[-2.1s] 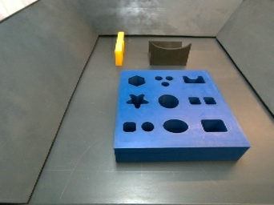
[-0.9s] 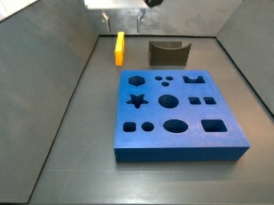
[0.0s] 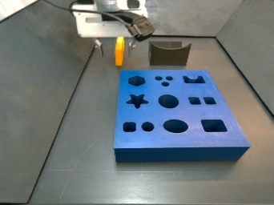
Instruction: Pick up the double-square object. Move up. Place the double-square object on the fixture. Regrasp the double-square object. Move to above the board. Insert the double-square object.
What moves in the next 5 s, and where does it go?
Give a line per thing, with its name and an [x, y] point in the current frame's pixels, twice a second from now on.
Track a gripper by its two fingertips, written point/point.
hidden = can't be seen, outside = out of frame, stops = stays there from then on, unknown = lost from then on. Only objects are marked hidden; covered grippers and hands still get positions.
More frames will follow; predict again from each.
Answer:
yellow double-square peg: [120, 49] [118, 49] [116, 50] [115, 46] [115, 39] [114, 33] [114, 22] [112, 8] [113, 1] [121, 0] [131, 1]
gripper: [129, 56]/[105, 57] [121, 59]/[110, 60] [122, 60]/[110, 61] [122, 59]/[111, 60] [121, 54]/[110, 54] [121, 44]/[110, 44] [121, 33]/[109, 33] [120, 19]/[108, 20] [121, 5]/[107, 6] [130, 7]/[118, 8] [140, 8]/[127, 9]

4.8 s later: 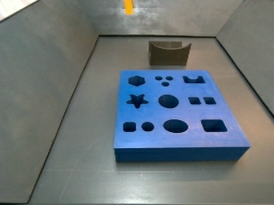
yellow double-square peg: [128, 0] [137, 1] [146, 1] [150, 6] [155, 11] [159, 15] [166, 16] [169, 19] [170, 29] [170, 33] [169, 37]
gripper: [136, 7]/[123, 8] [145, 8]/[133, 9] [153, 8]/[140, 9] [160, 8]/[146, 9] [166, 8]/[152, 8] [171, 8]/[157, 7] [179, 8]/[164, 7] [183, 8]/[168, 8] [181, 25]/[167, 25] [180, 34]/[167, 33] [186, 34]/[161, 34]

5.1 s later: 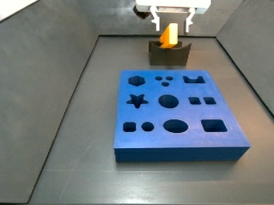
gripper: [188, 34]/[159, 33] [193, 16]/[162, 16] outside outside outside outside outside outside outside outside [192, 13]/[162, 12]

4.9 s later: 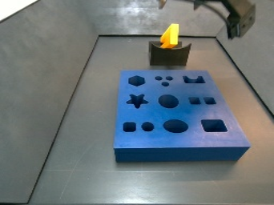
yellow double-square peg: [170, 37] [170, 37] [170, 38] [170, 29] [170, 11] hidden hidden [148, 0] [141, 1] [140, 3] [153, 5]
gripper: [193, 9]/[162, 8] [189, 28]/[161, 28] [186, 42]/[160, 42] [179, 34]/[166, 34] [179, 11]/[166, 11] outside outside outside outside outside outside

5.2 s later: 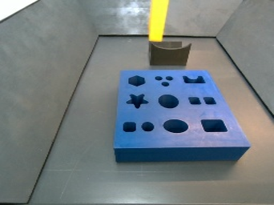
yellow double-square peg: [159, 6] [174, 13] [190, 24] [201, 36] [212, 49] [217, 50] [216, 50] [215, 52] [213, 55] [210, 61] [211, 61]
gripper: outside outside outside [220, 9]/[195, 11] [229, 29]/[205, 31] [235, 31]/[210, 32] [233, 35]/[207, 33] [229, 38]/[206, 34] [223, 42]/[206, 36] [210, 49]/[202, 41] [211, 42]/[204, 35]

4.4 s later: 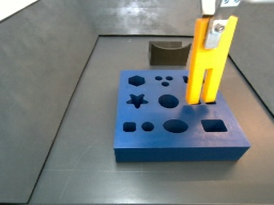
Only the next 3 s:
yellow double-square peg: [210, 61] [211, 61] [213, 60] [214, 60] [215, 68] [211, 77] [208, 87]
gripper: [213, 49]/[203, 41] [210, 41]/[203, 34] [217, 48]/[209, 40] [217, 51]/[209, 43] [219, 55]/[210, 47] [215, 72]/[206, 63] [216, 90]/[199, 66]

